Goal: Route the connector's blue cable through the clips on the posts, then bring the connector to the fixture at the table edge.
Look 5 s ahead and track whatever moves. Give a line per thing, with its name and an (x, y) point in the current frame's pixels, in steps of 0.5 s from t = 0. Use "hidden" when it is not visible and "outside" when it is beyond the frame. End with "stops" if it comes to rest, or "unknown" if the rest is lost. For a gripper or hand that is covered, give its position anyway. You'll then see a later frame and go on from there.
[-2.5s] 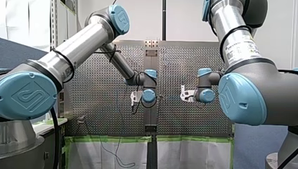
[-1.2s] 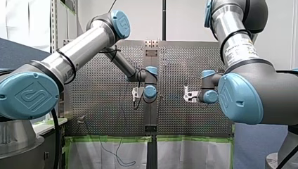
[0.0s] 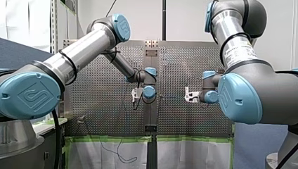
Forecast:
robot's left gripper: (150, 94) (150, 94) (150, 94) (150, 95) (151, 98) (151, 97) (155, 96) (159, 97) (161, 98) (161, 98) (160, 95)

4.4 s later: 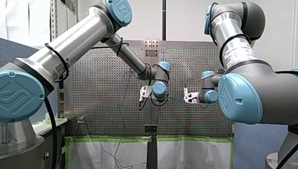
thin blue cable with connector: (125, 118) (125, 118) (125, 117) (125, 117) (125, 116) (125, 116) (125, 115) (126, 115) (127, 115) (128, 113) (130, 108)
robot's left gripper: (161, 98) (160, 96) (159, 88) (155, 83) (153, 77) (147, 73) (143, 68) (136, 66) (129, 67) (124, 85) (123, 83)
robot's right gripper: (191, 98) (191, 98) (191, 98) (191, 99) (191, 99) (191, 99) (191, 99) (192, 99) (194, 96) (198, 87) (204, 76)

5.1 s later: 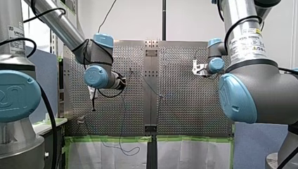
thin blue cable with connector: (131, 107) (134, 103) (136, 100) (137, 101) stops
robot's right gripper: (205, 74) (209, 62) (214, 54) (219, 66) (224, 67) (223, 71) (225, 71) (223, 71) stops

